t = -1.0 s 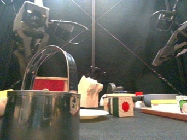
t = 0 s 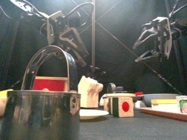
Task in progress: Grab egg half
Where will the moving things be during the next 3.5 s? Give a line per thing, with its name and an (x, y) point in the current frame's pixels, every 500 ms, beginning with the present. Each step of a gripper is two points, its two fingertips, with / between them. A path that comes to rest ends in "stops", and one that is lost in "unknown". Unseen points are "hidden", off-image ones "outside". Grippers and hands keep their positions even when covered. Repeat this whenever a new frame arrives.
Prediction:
left gripper: (88, 55)/(85, 65) (72, 39)/(72, 51) (56, 24)/(59, 36) (51, 25)/(55, 37) (50, 27)/(54, 40) stops
right gripper: (134, 49)/(136, 61) (144, 54)/(150, 64) (155, 59)/(164, 67) (173, 75)/(180, 79) outside outside outside outside

